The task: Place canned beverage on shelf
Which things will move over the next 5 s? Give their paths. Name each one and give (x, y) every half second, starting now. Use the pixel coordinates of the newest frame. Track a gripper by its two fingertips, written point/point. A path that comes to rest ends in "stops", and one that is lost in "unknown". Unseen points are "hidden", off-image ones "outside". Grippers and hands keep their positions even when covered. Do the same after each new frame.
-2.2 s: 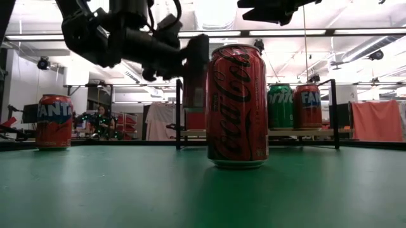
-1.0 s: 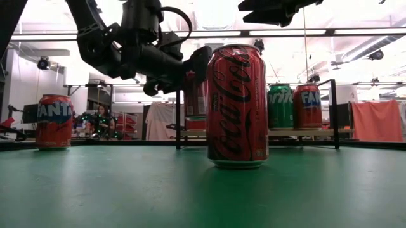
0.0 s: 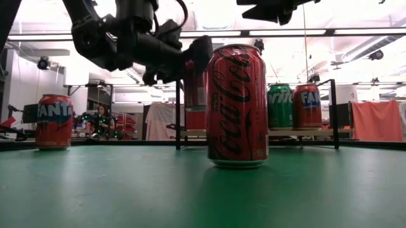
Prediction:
red Coca-Cola can: (197, 85) (197, 64) (194, 63) (196, 63) (198, 64) (200, 66) (200, 69) (201, 74) (202, 81) (202, 84) (202, 89)
robot's left gripper: (191, 73)/(209, 66) (193, 48)/(211, 45) (192, 45)/(209, 47) (196, 45)/(213, 47) (199, 44)/(216, 46) (198, 44)/(217, 45) (198, 46)/(217, 49) (196, 51)/(215, 56) (196, 53)/(216, 58) (183, 43)/(205, 53) (178, 22)/(191, 22)
robot's right gripper: (237, 4)/(242, 16) (205, 3)/(214, 12) (195, 24)/(207, 30) (195, 33)/(206, 40) (198, 45)/(209, 48) (198, 46)/(208, 50) (199, 48)/(208, 52) (200, 52)/(209, 56) (199, 60)/(208, 64) (199, 61)/(208, 66) (199, 62)/(208, 67)

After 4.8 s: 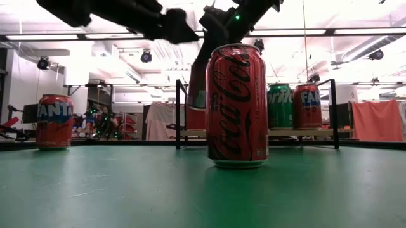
red Coca-Cola can: (202, 85) (202, 95) (201, 103) (201, 106) stops
robot's left gripper: (177, 34)/(196, 38) (166, 12)/(173, 7) (161, 9)/(168, 5) (161, 8)/(169, 4) (161, 5)/outside (161, 3)/outside (165, 11)/outside (186, 37)/(194, 31) (201, 66)/(202, 66) (197, 76)/(197, 76) (189, 74)/(189, 74)
robot's right gripper: (199, 62)/(208, 66) (200, 68)/(208, 73) (196, 80)/(205, 84) (198, 84)/(207, 87) (197, 84)/(207, 87) (193, 80)/(204, 84) (201, 50)/(210, 55) (234, 20)/(237, 25) (238, 45)/(239, 45) (228, 35)/(228, 35) (208, 62)/(208, 62)

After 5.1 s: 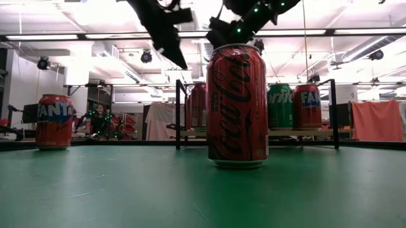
robot's left gripper: (185, 68)/(185, 68) (190, 51)/(190, 51) (199, 81)/(199, 81) (200, 83)/(200, 83) (196, 84)/(196, 84) (195, 82)/(195, 82) (198, 87)/(198, 87) (196, 89)/(196, 89) (196, 89)/(196, 89) (193, 88)/(193, 88) (193, 84)/(193, 84)
robot's right gripper: (208, 68)/(208, 68) (208, 72)/(209, 72) (206, 75)/(206, 75) (205, 85)/(205, 85) (208, 88)/(208, 88) (208, 88)/(208, 88) (208, 87)/(208, 87) (209, 76)/(209, 76) (204, 83)/(204, 83) (205, 84)/(205, 84) (202, 75)/(202, 75)

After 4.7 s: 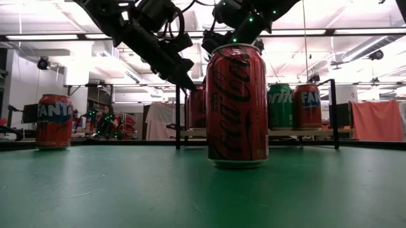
robot's left gripper: (193, 88)/(193, 88) (193, 80)/(193, 80) (194, 78)/(194, 78) (198, 85)/(198, 85) (193, 85)/(193, 85) (187, 79)/(187, 79) (185, 61)/(185, 61) (181, 54)/(181, 54) (178, 58)/(178, 58) (177, 60)/(177, 60) (172, 62)/(172, 62)
robot's right gripper: (205, 83)/(205, 83) (202, 74)/(202, 74) (205, 76)/(205, 76) (205, 84)/(205, 84) (200, 82)/(200, 82) (206, 74)/(206, 74) (205, 84)/(205, 84) (196, 82)/(196, 82) (204, 78)/(204, 78) (199, 86)/(199, 86) (200, 81)/(200, 81)

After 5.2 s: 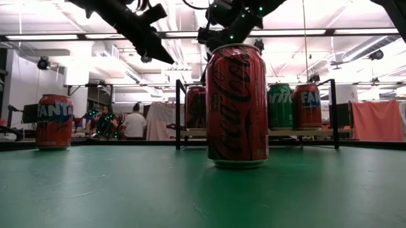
robot's right gripper: (203, 79)/(203, 79) (203, 80)/(203, 80) (203, 85)/(203, 85) (205, 83)/(205, 83) (206, 85)/(206, 85) (203, 83)/(203, 83) (205, 83)/(205, 83) (199, 90)/(199, 90) (203, 88)/(203, 88) (201, 87)/(201, 87) (202, 82)/(202, 82)

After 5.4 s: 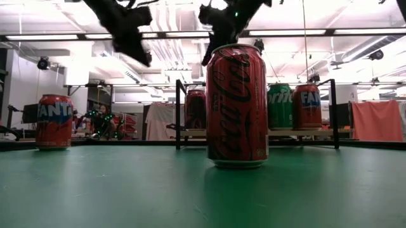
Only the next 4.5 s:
robot's left gripper: (151, 66)/(151, 66) (92, 75)/(92, 75) (72, 71)/(72, 71) (58, 80)/(58, 80) (53, 84)/(55, 85) (52, 88)/(65, 92) (52, 98)/(66, 104) (64, 88)/(79, 91) (61, 86)/(77, 90) (50, 99)/(68, 106)
robot's right gripper: (205, 63)/(205, 63) (212, 35)/(212, 35) (227, 23)/(227, 23) (265, 7)/(265, 7) outside (273, 1)/(273, 1) stops

